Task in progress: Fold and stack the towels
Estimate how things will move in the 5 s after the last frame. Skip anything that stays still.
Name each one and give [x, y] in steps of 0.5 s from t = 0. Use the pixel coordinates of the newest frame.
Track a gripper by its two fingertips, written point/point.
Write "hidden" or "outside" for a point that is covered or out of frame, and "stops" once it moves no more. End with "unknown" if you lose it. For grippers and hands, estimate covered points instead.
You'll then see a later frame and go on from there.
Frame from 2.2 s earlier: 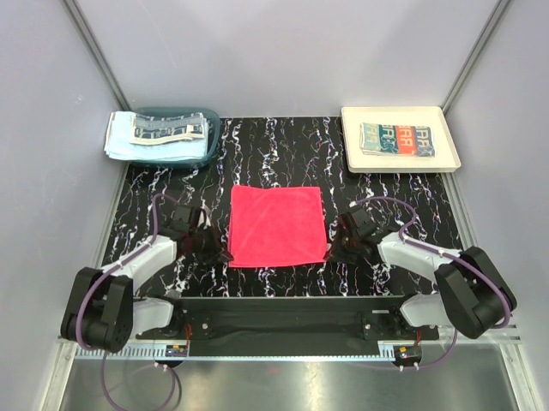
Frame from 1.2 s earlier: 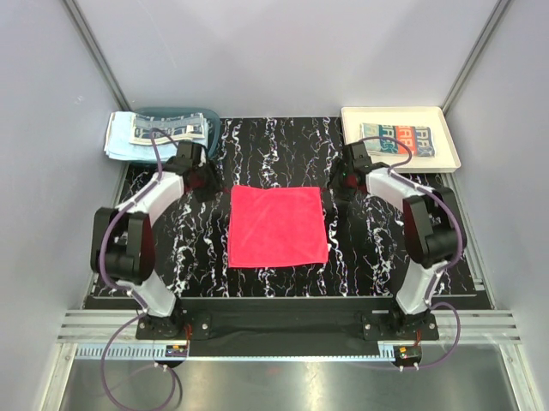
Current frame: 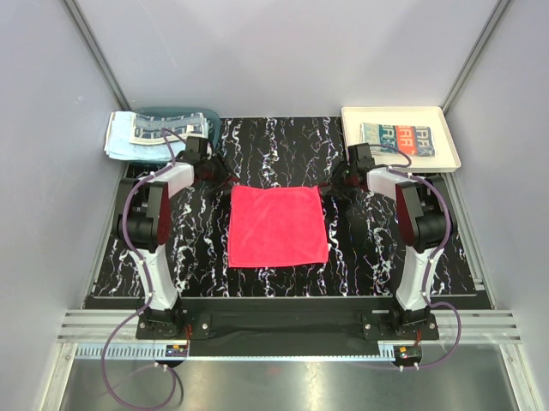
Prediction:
robot's right gripper: [320, 185]/[327, 193] [325, 188]/[331, 194] [322, 178]/[327, 184] [319, 178]/[323, 185] [318, 179]/[321, 185] [317, 180]/[320, 187] [316, 183]/[316, 184] [319, 183]/[319, 183] [319, 184]/[324, 190] stops

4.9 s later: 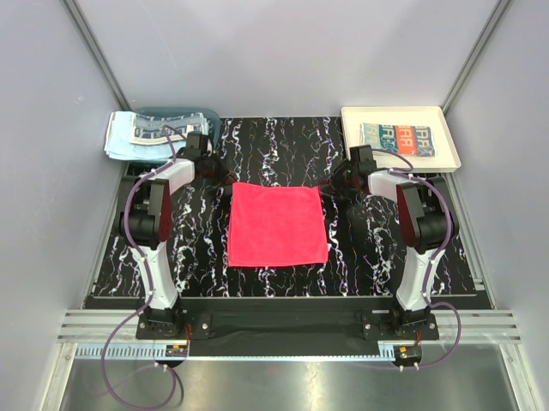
red towel: [277, 226] [277, 226] [279, 221] [279, 215] [277, 209] stops
robot's left gripper: [236, 181]/[236, 181] [236, 182]/[236, 182] [236, 181]/[236, 181] [237, 164]/[237, 164] [234, 163]/[241, 158] [232, 164]/[241, 158] [232, 165]/[243, 159] [232, 171]/[245, 165] [227, 177]/[238, 172] stops
robot's right gripper: [318, 183]/[322, 190] [315, 183]/[319, 189] [317, 182]/[317, 183] [321, 170]/[321, 170] [320, 162]/[326, 167] [318, 164]/[324, 168] [318, 170]/[323, 174] [318, 171]/[324, 175] [319, 174]/[326, 178] [323, 171]/[330, 175] [317, 161]/[324, 164]

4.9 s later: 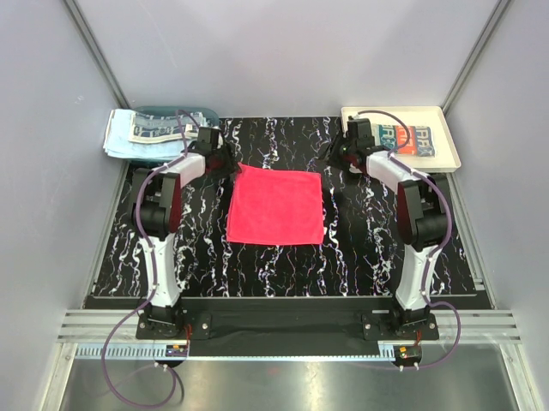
red towel: [276, 207] [276, 207] [276, 207] [276, 207] [276, 207] [276, 207] [276, 207] [282, 192] [294, 187] [304, 216] [278, 217]
robot's left gripper: [229, 175]/[240, 171] [231, 176]/[243, 171] [230, 171]/[242, 166] [232, 174]/[242, 170] [234, 170]/[243, 165] [236, 167]/[242, 164] [238, 165]/[239, 165] [234, 152]/[234, 152] [237, 166]/[237, 166] [233, 182]/[233, 182] [231, 172]/[232, 171]
robot's right gripper: [319, 159]/[326, 163] [313, 176]/[320, 179] [316, 176]/[324, 178] [314, 176]/[319, 177] [315, 176]/[317, 176] [316, 176]/[316, 176] [317, 175]/[318, 175] [326, 153]/[326, 153] [339, 159]/[339, 159] [360, 176]/[360, 176] [317, 169]/[323, 171]

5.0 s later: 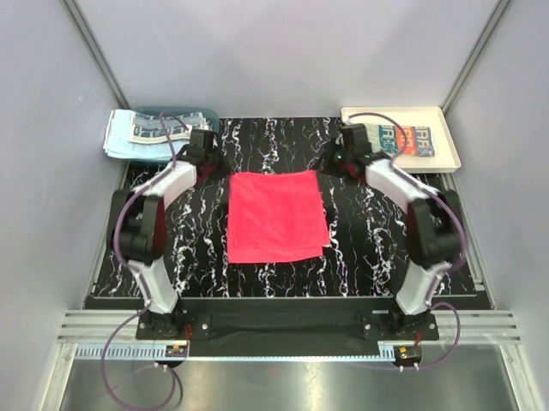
red towel: [276, 218] [275, 216] [275, 216] [275, 216] [275, 216] [275, 216] [273, 210] [271, 192] [270, 193] [271, 199] [272, 211]
robot's left gripper: [231, 172]/[233, 171] [219, 169]/[234, 160] [224, 239]/[236, 233] [229, 239]/[239, 234] [231, 245]/[238, 241] [236, 242]/[236, 242] [227, 210]/[227, 210] [219, 117]/[219, 117] [216, 120]/[216, 120] [216, 145]/[216, 145] [214, 172]/[214, 172]
robot's right gripper: [314, 167]/[321, 170] [323, 157]/[334, 162] [329, 225]/[338, 229] [325, 230]/[333, 234] [323, 230]/[330, 234] [324, 234]/[326, 235] [320, 204]/[320, 204] [309, 123]/[309, 123] [312, 123]/[312, 123] [319, 134]/[319, 134] [319, 170]/[319, 170]

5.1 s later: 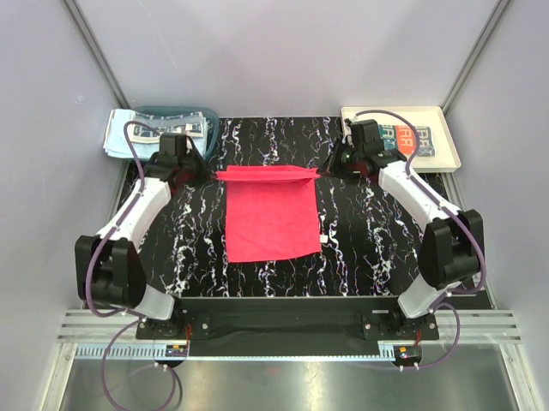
red towel: [272, 213] [272, 215] [273, 215] [273, 217] [274, 217] [274, 218] [274, 219] [273, 221] stops
robot's left gripper: [215, 175]/[215, 175] [216, 191]/[216, 191] [224, 212]/[224, 212] [222, 217]/[222, 217] [226, 240]/[226, 240] [226, 238]/[226, 238] [226, 246]/[226, 246] [232, 256]/[232, 256] [228, 260]/[229, 260] [216, 216]/[228, 210] [222, 190]/[230, 185]
robot's right gripper: [319, 172]/[319, 172] [319, 192]/[319, 192] [323, 209]/[323, 209] [325, 213]/[325, 213] [325, 229]/[325, 229] [325, 229]/[325, 229] [325, 236]/[325, 236] [319, 245]/[319, 245] [324, 249]/[326, 250] [316, 195]/[326, 199] [315, 172]/[324, 175]

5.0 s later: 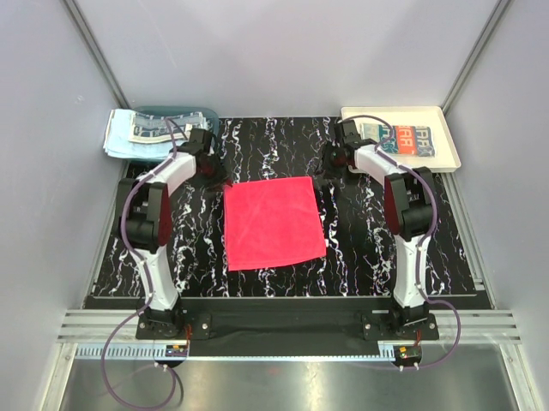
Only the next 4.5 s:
robot's left gripper: [223, 189]/[231, 185] [225, 191]/[229, 188] [222, 183]/[224, 182] [220, 189]/[226, 185] [223, 190]/[228, 187] [224, 186]/[227, 184] [226, 185]/[226, 185] [225, 184]/[225, 184] [223, 181]/[223, 181] [222, 175]/[222, 175]
robot's right gripper: [315, 173]/[324, 177] [313, 178]/[321, 181] [312, 175]/[320, 179] [315, 173]/[323, 177] [314, 172]/[322, 176] [311, 170]/[319, 174] [308, 171]/[315, 175] [307, 176]/[312, 179] [309, 178]/[309, 178] [313, 167]/[313, 167]

